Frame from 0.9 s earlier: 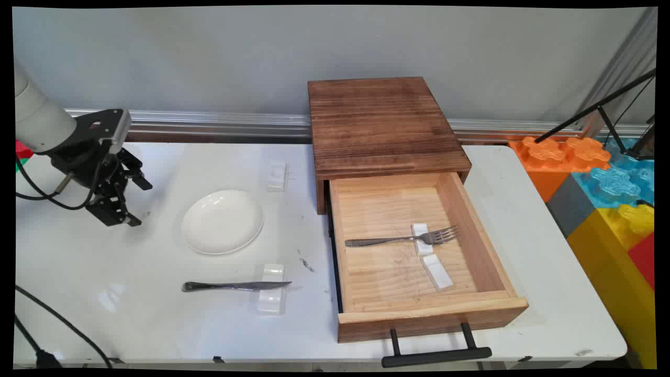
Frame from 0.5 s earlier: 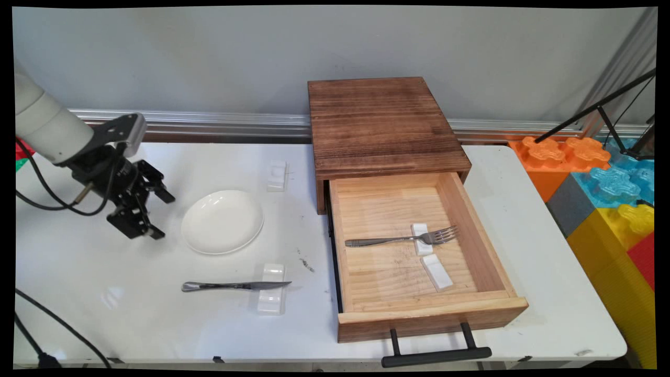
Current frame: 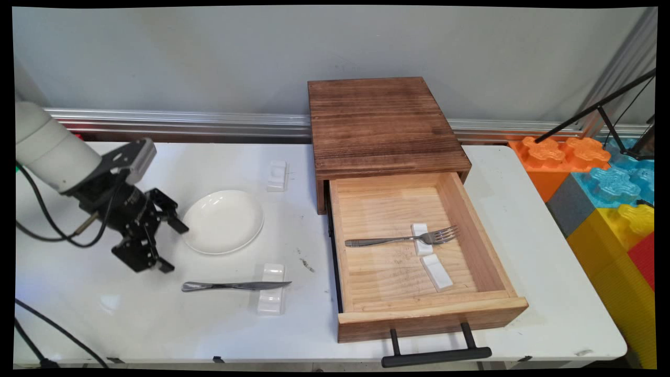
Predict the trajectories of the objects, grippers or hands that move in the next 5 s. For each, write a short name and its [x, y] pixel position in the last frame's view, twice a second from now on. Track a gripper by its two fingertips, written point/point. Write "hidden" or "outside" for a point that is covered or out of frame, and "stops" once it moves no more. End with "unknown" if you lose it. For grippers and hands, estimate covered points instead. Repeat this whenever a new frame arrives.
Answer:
silver table knife: [237, 286] [237, 286] [237, 286] [237, 286] [237, 286] [237, 286] [237, 286] [237, 284] [227, 270] [222, 243] [221, 216]
black robot gripper: [186, 230]/[172, 269] [204, 255]/[189, 297] [221, 262]/[206, 303] [231, 262]/[217, 303] [240, 263]/[227, 305] [241, 265]/[228, 307] [241, 281]/[237, 290] [241, 281]/[237, 289] [232, 268]/[227, 276] [226, 240]/[222, 250] [226, 213]/[222, 223]

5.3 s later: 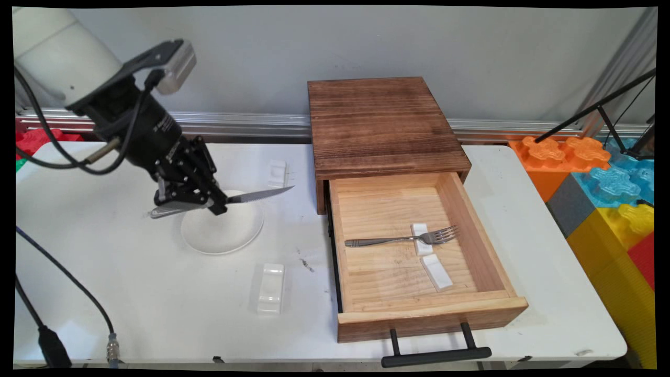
silver table knife: [221, 202] [272, 197] [324, 193] [374, 191] [406, 222] [419, 243] [419, 255] [413, 264] [407, 271] [406, 277] [405, 281]
black robot gripper: [227, 199]/[223, 209] [276, 195]/[273, 206] [325, 192]/[323, 202] [373, 191]/[372, 201] [405, 222]/[405, 231] [416, 241]/[417, 250] [416, 253]/[417, 262] [409, 263]/[410, 272] [402, 270]/[403, 279] [400, 270]/[403, 286] [400, 266]/[404, 293]

